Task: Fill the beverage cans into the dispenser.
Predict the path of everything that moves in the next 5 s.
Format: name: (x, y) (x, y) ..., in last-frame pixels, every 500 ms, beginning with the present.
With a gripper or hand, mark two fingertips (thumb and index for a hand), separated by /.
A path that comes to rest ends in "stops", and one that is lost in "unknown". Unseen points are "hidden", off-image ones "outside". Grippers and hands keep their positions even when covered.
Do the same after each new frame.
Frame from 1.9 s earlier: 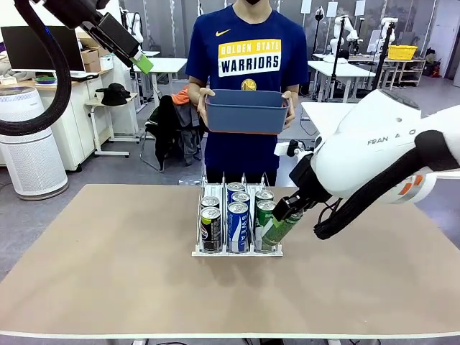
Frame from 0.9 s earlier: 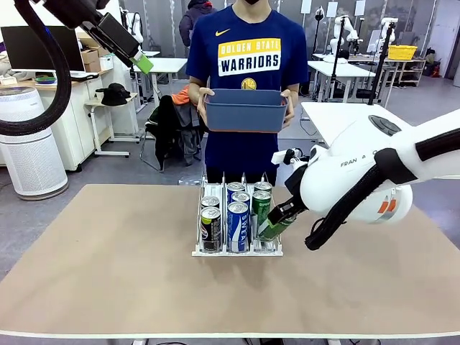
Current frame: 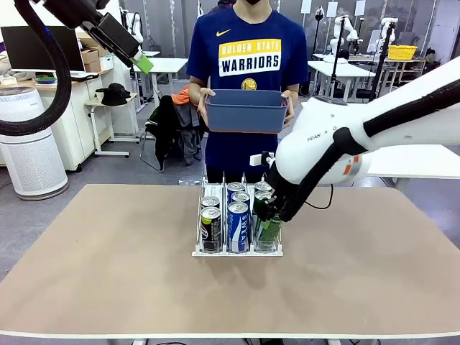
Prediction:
hand on the left: (215, 94)/(207, 122) (215, 94)/(207, 122) (215, 94)/(207, 122) (215, 94)/(207, 122) (215, 94)/(207, 122) (215, 94)/(207, 122) (214, 93)/(206, 121) (213, 93)/(206, 121) (213, 92)/(206, 120) (215, 93)/(207, 120) (216, 85)/(208, 94)
robot's right gripper: (278, 219)/(264, 225) (273, 216)/(259, 225) (280, 202)/(260, 214) (285, 198)/(264, 210) (284, 199)/(264, 211) (284, 169)/(266, 182) (302, 115)/(287, 124) (313, 69)/(297, 76) (324, 34)/(304, 39) stops

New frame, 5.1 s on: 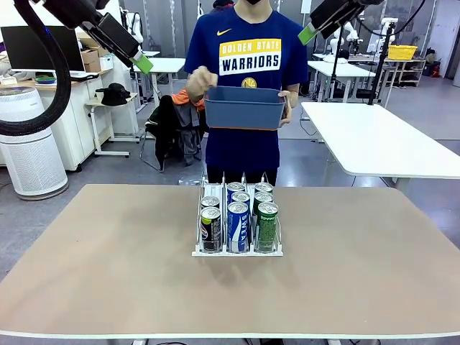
black Pepsi can: hidden hidden hidden hidden (221, 73) (169, 75) (165, 77) (167, 82) (172, 86) stops
blue-grey plastic bin: (244, 108) (243, 108) (242, 108) (242, 109) (242, 112) (231, 109) (217, 109) (226, 109) (237, 112) (243, 114) (242, 115)
hand on the left: (216, 83)/(208, 88) (221, 89)/(217, 93) (226, 94)/(226, 99) (228, 90)/(230, 97) (221, 75)/(219, 87) (184, 78)/(172, 94) (179, 80)/(168, 97) (182, 82)/(171, 101) (185, 87)/(176, 106) (188, 89)/(178, 109) (188, 90)/(177, 109)
hand on the right: (279, 94)/(282, 121) (278, 93)/(282, 120) (277, 93)/(281, 120) (278, 94)/(282, 121) (277, 97)/(282, 123) (265, 94)/(270, 121) (253, 96)/(255, 124) (262, 95)/(266, 123) (273, 98)/(277, 127) (279, 101)/(282, 129) (279, 101)/(282, 129)
robot's left gripper: (148, 69)/(132, 63) (148, 69)/(132, 63) (148, 69)/(132, 63) (148, 69)/(132, 63) (148, 69)/(132, 63) (148, 69)/(132, 63) (148, 69)/(132, 63) (148, 69)/(132, 63) (148, 69)/(132, 63) (148, 68)/(132, 63) (135, 80)/(122, 72)
robot's right gripper: (322, 37)/(302, 41) (314, 55)/(296, 56) stops

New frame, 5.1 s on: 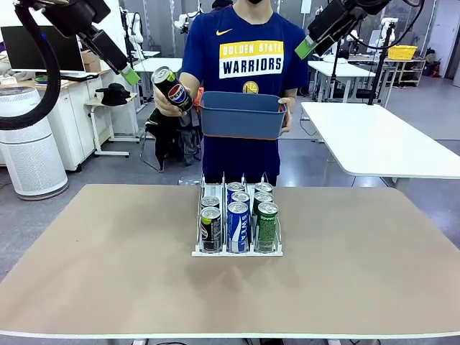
robot's left gripper: (134, 81)/(121, 71) (140, 78)/(130, 63) (151, 72)/(141, 58) (155, 77)/(145, 62) (159, 85)/(150, 70) (164, 87)/(156, 72) (165, 90)/(157, 76) (168, 89)/(163, 80) (166, 90)/(163, 83) (166, 92)/(161, 83) (166, 89)/(160, 80)

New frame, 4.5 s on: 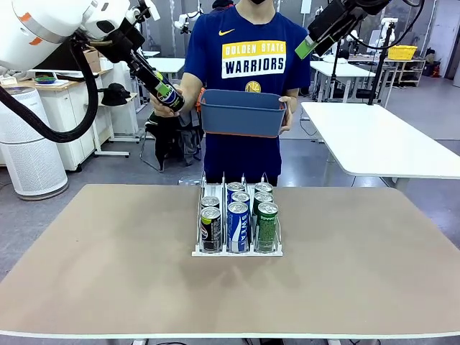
black Pepsi can: (166, 91) (166, 90) (166, 90) (166, 89) (166, 91) (166, 92) (165, 93) (170, 99) (176, 107) (189, 128) (195, 146)
hand on the left: (181, 91)/(170, 110) (181, 91)/(170, 110) (181, 90)/(170, 109) (181, 90)/(170, 109) (180, 86)/(165, 124) (190, 90)/(182, 124) (201, 94)/(199, 125) (206, 95)/(204, 123) (211, 94)/(205, 121) stops
robot's left gripper: (166, 92)/(161, 83) (166, 89)/(160, 80) (167, 90)/(161, 81) (167, 90)/(161, 82) (167, 91)/(161, 82) (166, 89)/(163, 85) (165, 92)/(161, 85) (166, 94)/(160, 85) (179, 103)/(168, 97) (197, 127)/(183, 122) (203, 142)/(189, 137)

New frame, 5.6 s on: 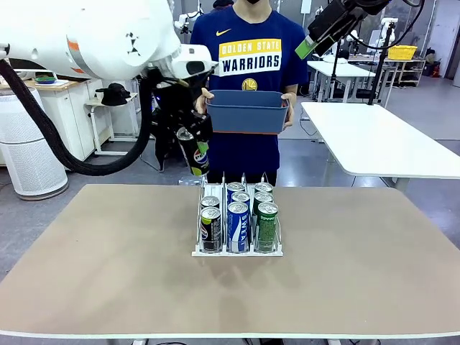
black Pepsi can: (193, 151) (212, 178) (211, 191) (211, 203) (211, 208) (213, 224) (211, 225) (209, 226) (208, 224) (209, 219) (211, 214)
black Pepsi can: (211, 230) (211, 230) (211, 230) (211, 230) (211, 230) (211, 229) (212, 226) (213, 222) (213, 218) (213, 213) (213, 208)
robot's left gripper: (203, 149)/(187, 142) (224, 176)/(206, 168) (224, 198)/(205, 188) (222, 203)/(203, 193) (223, 207)/(204, 197) (223, 223)/(205, 214) (219, 228)/(202, 219) (213, 226)/(196, 219) (217, 222)/(200, 216) (218, 215)/(201, 210) (221, 210)/(204, 205)

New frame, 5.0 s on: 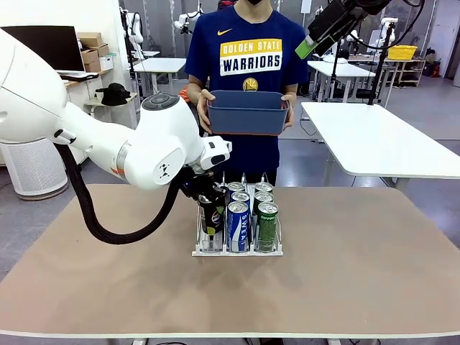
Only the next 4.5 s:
black Pepsi can: (211, 214) (213, 221) (213, 225) (212, 228) stops
black Pepsi can: (213, 208) (213, 211) (213, 214) (213, 217) stops
robot's left gripper: (221, 210)/(204, 205) (223, 215)/(207, 209) (225, 223)/(208, 217) (230, 209)/(203, 201) (227, 185)/(198, 177) (228, 177)/(197, 169) (227, 178)/(197, 170) (227, 176)/(197, 167) (190, 139)/(162, 131) (160, 90)/(135, 89)

